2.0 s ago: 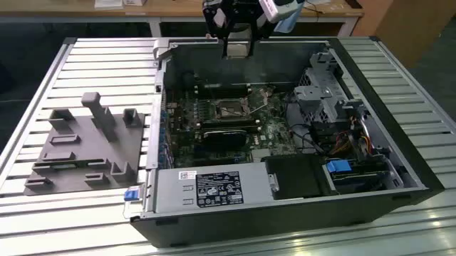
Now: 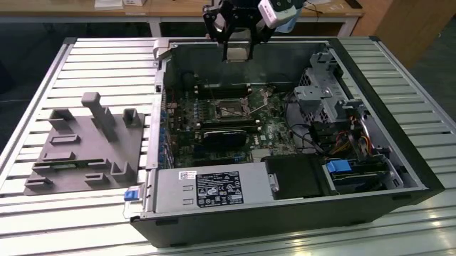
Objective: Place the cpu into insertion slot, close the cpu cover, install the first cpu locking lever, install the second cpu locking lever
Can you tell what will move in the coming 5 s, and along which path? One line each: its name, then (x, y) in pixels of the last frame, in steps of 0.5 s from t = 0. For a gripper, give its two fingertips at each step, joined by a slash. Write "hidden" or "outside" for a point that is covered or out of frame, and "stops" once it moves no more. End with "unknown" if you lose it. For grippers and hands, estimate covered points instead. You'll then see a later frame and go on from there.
silver CPU chip: (237, 54) (236, 57) (235, 60) (235, 64) (234, 66) (234, 70) (233, 73) (233, 76) (233, 78) stops
gripper: (248, 57)/(227, 57) (248, 60)/(227, 60) (247, 63)/(227, 63) (246, 66)/(226, 66) (245, 69)/(225, 69) (244, 72)/(225, 72) (244, 75)/(224, 76) (243, 78)/(224, 79) (243, 81)/(224, 81) stops

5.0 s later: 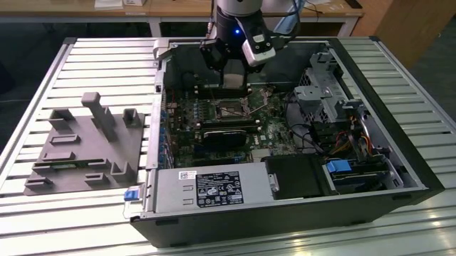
gripper: (244, 83)/(225, 82) (244, 84)/(225, 82) (244, 86)/(226, 82) (245, 87)/(226, 82) (245, 88)/(227, 82) (245, 89)/(228, 82) (245, 90)/(229, 82) (244, 92)/(230, 83) (244, 93)/(230, 83) stops

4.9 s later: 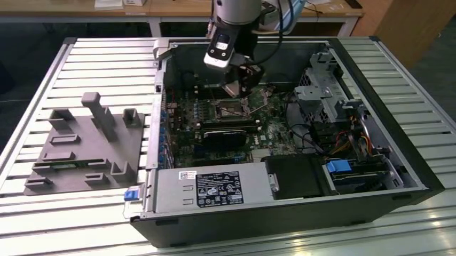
silver CPU chip: (233, 89) (233, 90) (233, 91) (234, 92) (234, 93) (234, 95) (234, 96) (234, 98) (234, 100) stops
gripper: (243, 96)/(232, 85) (243, 97)/(233, 85) (242, 98)/(233, 86) (241, 100)/(234, 87) (240, 102)/(235, 89) (239, 103)/(235, 90) (239, 105)/(235, 92) (238, 106)/(235, 93) (237, 107)/(235, 94) stops

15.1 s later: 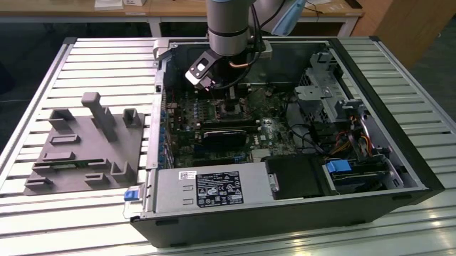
gripper: (231, 110)/(230, 105) (231, 108)/(231, 107) (231, 107)/(231, 107) (231, 107)/(231, 106) (231, 104)/(231, 104) (231, 102)/(231, 102) (232, 99)/(232, 99) (232, 99)/(232, 99) (235, 98)/(235, 98) stops

